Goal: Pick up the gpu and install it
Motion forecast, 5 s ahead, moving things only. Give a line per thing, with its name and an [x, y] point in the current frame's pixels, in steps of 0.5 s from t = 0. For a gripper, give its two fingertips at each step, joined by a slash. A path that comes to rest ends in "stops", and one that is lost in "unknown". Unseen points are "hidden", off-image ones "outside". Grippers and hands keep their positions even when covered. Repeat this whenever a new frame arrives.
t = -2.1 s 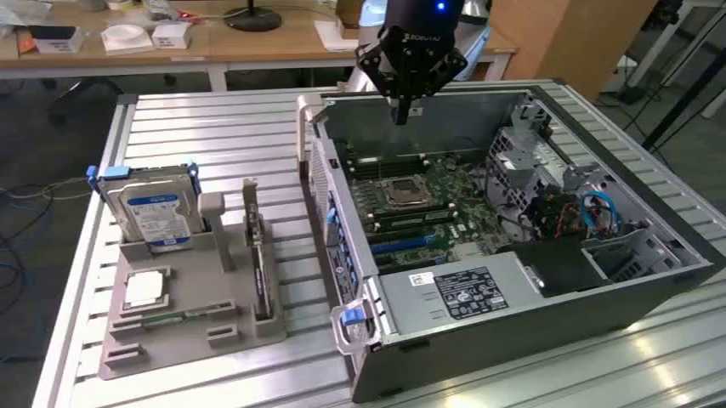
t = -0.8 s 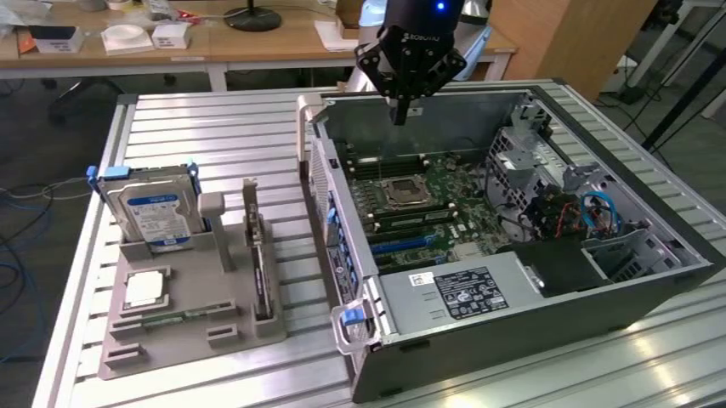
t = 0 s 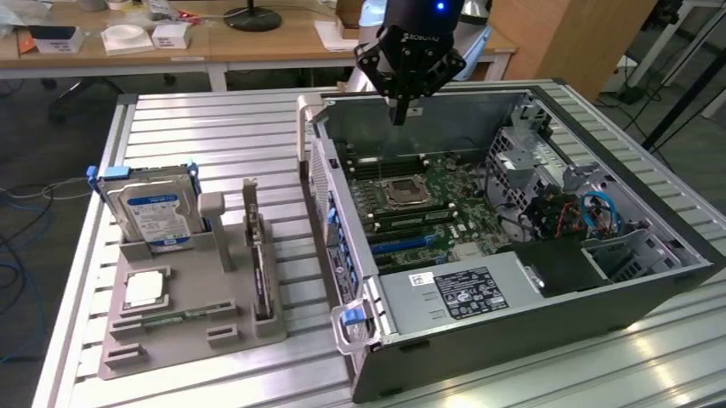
gripper: [395, 121]/[394, 121] [394, 121]/[394, 121] [394, 121]/[394, 121] [394, 121]/[394, 121] [394, 121]/[394, 121] [384, 122]/[383, 122] [368, 123]/[368, 123] [351, 124]/[351, 124] [333, 125]/[333, 125] [315, 127]/[314, 127] [295, 128]/[295, 128]

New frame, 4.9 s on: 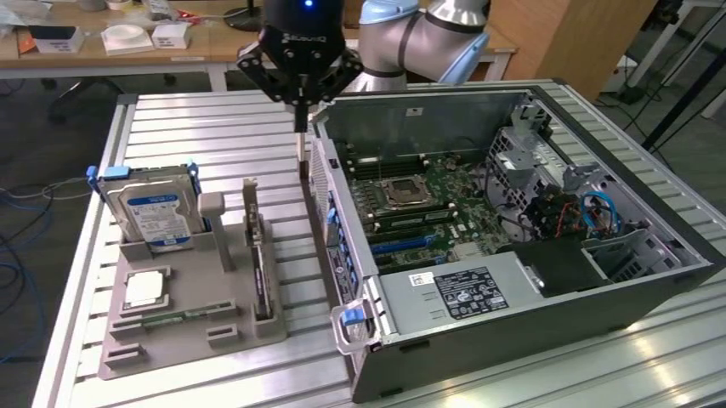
gripper: [300, 128]/[299, 128] [280, 130]/[279, 130] [260, 131]/[260, 131] [239, 133]/[239, 133] [235, 133]/[234, 133] [235, 133]/[234, 133] [235, 133]/[234, 133] [241, 133]/[229, 133] [249, 133]/[220, 133] stops

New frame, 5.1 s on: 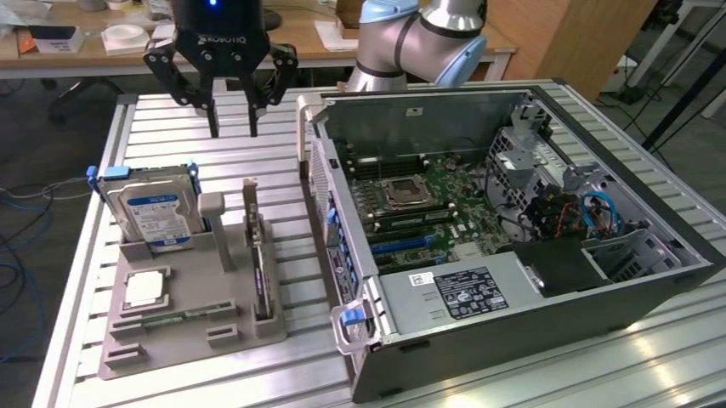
gripper: [252, 133]/[217, 133] [253, 140]/[217, 140] [254, 151]/[217, 152] [254, 162]/[216, 163] [255, 175]/[216, 176] [266, 180]/[228, 181] [267, 186]/[229, 187] [268, 192]/[231, 193] [269, 198]/[233, 199] [270, 203]/[234, 205] [270, 209]/[235, 211]

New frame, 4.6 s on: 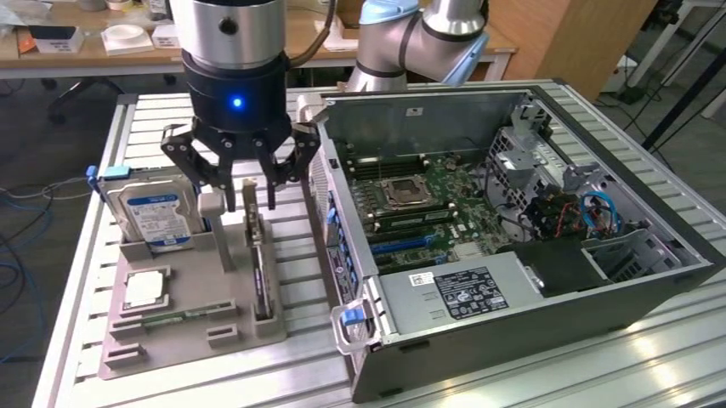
gripper: [270, 204]/[234, 206] [270, 210]/[235, 212] [271, 216]/[237, 218] [272, 221]/[238, 223] [272, 226]/[239, 228] [272, 233]/[239, 235] [271, 237]/[239, 240] [272, 245]/[240, 248] [272, 250]/[240, 252] [272, 254]/[241, 256] [271, 258]/[241, 261]

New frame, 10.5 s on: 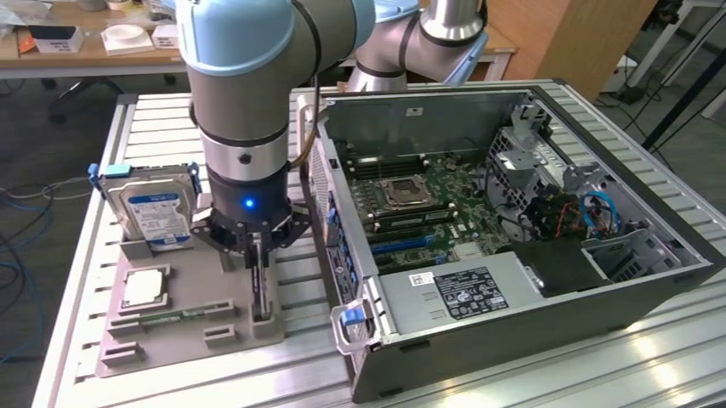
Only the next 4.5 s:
graphics card: [255, 249] [255, 246] [254, 242] [253, 237] [252, 231] [251, 226] [250, 219] [249, 214] [248, 209] [246, 203]
gripper: [264, 262]/[250, 263] [263, 259]/[250, 260] [262, 254]/[249, 255] [261, 247]/[248, 248] [260, 240]/[246, 241] [260, 235]/[245, 236] [258, 228]/[244, 229] [258, 224]/[243, 225] [257, 219]/[242, 220] [256, 213]/[241, 213]

